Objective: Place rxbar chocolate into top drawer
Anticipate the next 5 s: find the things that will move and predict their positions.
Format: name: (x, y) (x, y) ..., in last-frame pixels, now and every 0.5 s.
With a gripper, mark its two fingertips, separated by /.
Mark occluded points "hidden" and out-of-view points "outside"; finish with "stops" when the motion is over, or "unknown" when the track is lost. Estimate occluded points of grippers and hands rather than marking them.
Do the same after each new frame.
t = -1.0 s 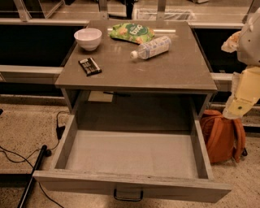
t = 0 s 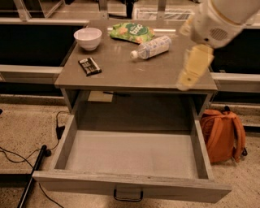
black rxbar chocolate bar: (90, 67) (90, 67) (90, 67) (90, 67) (90, 67) (90, 67) (90, 67) (89, 66) (85, 65) (92, 60) (108, 81)
robot gripper with yellow fingers: (181, 88)/(181, 31) (162, 78)/(164, 26) (143, 68)/(146, 20) (122, 62)/(128, 22) (99, 67)/(109, 39) (92, 69)/(102, 46) (85, 70)/(95, 53) (81, 70)/(90, 58) (82, 69)/(89, 59) (91, 67)/(97, 54) (109, 90)/(112, 74)

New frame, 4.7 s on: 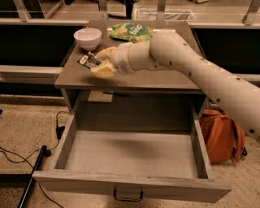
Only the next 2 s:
black rxbar chocolate bar: (93, 63) (116, 91) (133, 111) (144, 128) (151, 147)
robot gripper with yellow fingers: (92, 71)/(97, 56) (117, 100)/(119, 83) (135, 120)/(134, 102) (146, 133)/(143, 114) (151, 141)/(147, 116)

